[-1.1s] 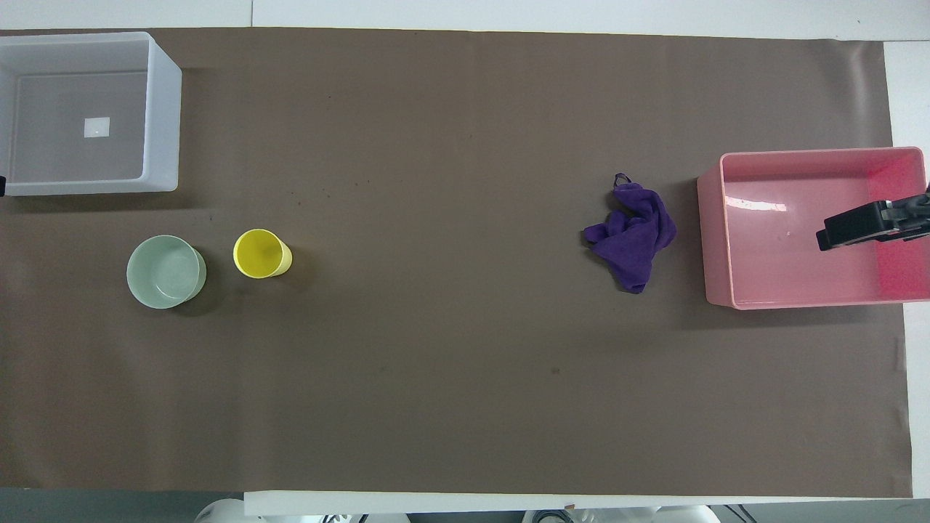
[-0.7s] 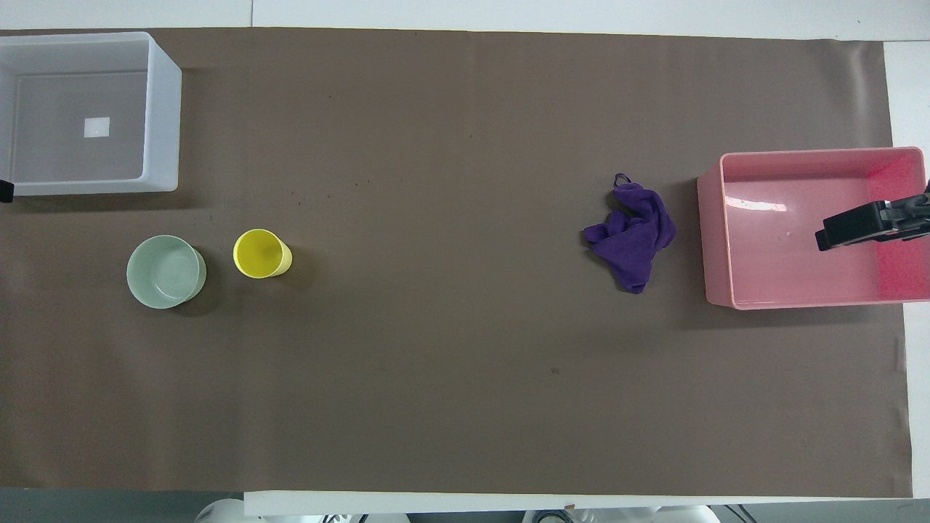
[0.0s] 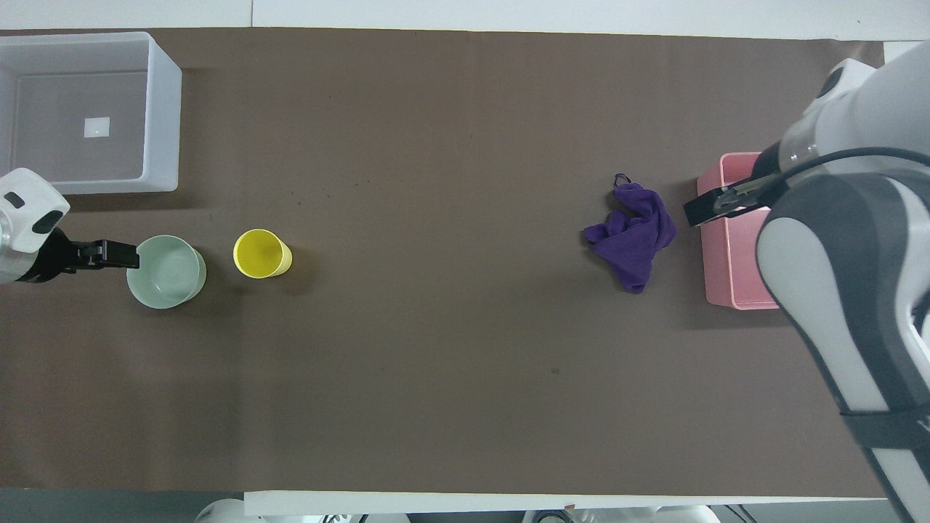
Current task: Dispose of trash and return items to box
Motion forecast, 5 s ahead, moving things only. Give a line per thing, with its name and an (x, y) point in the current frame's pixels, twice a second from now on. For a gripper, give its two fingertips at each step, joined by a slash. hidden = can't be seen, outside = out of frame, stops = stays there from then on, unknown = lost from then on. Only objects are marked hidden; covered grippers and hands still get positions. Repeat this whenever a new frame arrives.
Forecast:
pale green bowl: (166, 272) (165, 272) (158, 270) (88, 226) (79, 130) (97, 114) stops
purple cloth: (631, 234) (631, 234) (631, 234) (638, 228) (714, 215) (831, 228) (867, 262) (841, 273) (831, 268) stops
robot's left gripper: (133, 261)/(73, 266) (150, 273)/(103, 280) (131, 277)/(128, 278) (51, 239)/(49, 240) (48, 135)/(46, 136) (66, 128)/(65, 129) (77, 128)/(75, 129) (82, 101)/(51, 115) (104, 133)/(40, 152) (245, 244)/(193, 256) (258, 254)/(217, 264)
robot's right gripper: (752, 201)/(689, 219) (682, 213)/(631, 229) (646, 235)/(609, 248) (638, 233)/(631, 235) (713, 200)/(704, 202) (860, 217)/(852, 218) (880, 260)/(873, 262) (883, 269)/(848, 276) (893, 235)/(832, 251) (837, 233)/(768, 245) (908, 254)/(826, 265)

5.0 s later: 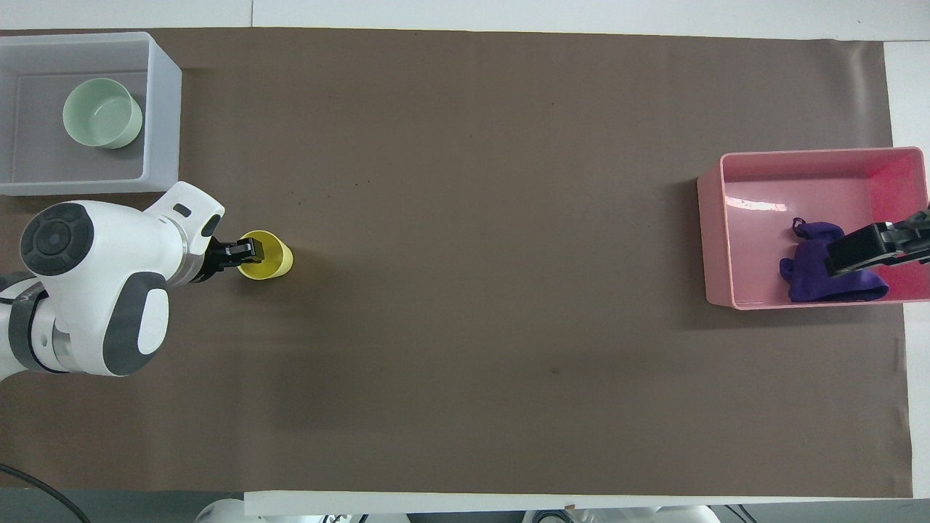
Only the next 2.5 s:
yellow cup: (263, 254) (207, 200) (68, 111) (85, 98) stops
robot's left gripper: (257, 254)/(219, 263) (183, 206)/(182, 207) (9, 100)/(8, 101) (47, 92)/(39, 97) (42, 94)/outside (80, 195)/(4, 206)
robot's right gripper: (913, 256)/(830, 267) (929, 270)/(845, 280) stops

